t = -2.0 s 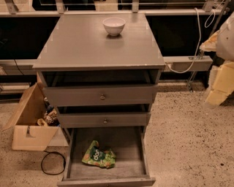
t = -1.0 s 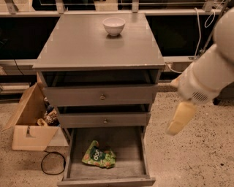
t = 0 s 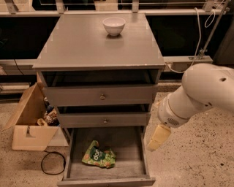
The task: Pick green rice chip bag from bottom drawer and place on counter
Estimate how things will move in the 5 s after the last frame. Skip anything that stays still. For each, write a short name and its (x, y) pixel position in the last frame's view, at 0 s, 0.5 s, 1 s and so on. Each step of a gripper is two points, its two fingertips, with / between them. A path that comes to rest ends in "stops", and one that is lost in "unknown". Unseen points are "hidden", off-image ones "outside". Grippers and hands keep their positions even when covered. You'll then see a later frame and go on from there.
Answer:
robot gripper with yellow fingers: (149, 150)/(155, 106) (137, 164)/(144, 124) (127, 173)/(134, 138) (120, 174)/(127, 140) (118, 173)/(125, 141) (114, 171)/(121, 141) (106, 167)/(113, 140) (101, 167)/(107, 142) (98, 167)/(104, 145) (98, 161)/(102, 149) (99, 159)/(102, 150)

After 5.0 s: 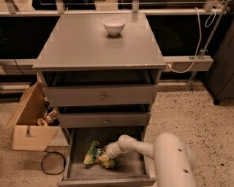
green rice chip bag: (99, 156) (98, 154) (108, 149) (113, 147) (110, 134) (101, 120) (95, 110) (100, 85) (106, 52) (110, 39) (112, 34)
robot gripper with yellow fingers: (99, 159)/(102, 150) (99, 158)/(102, 149) (111, 155)/(113, 144) (116, 152)/(119, 141) (114, 141)/(116, 128) (106, 127)/(107, 114) (100, 116)/(101, 103) (104, 92)/(106, 78) (109, 60)/(112, 45) (111, 44)/(115, 31) (110, 38)/(116, 26)

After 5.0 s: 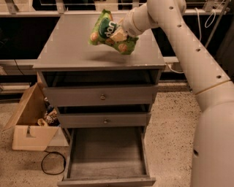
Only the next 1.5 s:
green rice chip bag: (112, 34) (114, 32) (112, 32) (108, 40)
robot gripper with yellow fingers: (110, 38)/(116, 26) (112, 36)/(117, 24) (111, 37)/(117, 24) (114, 43)/(127, 11)

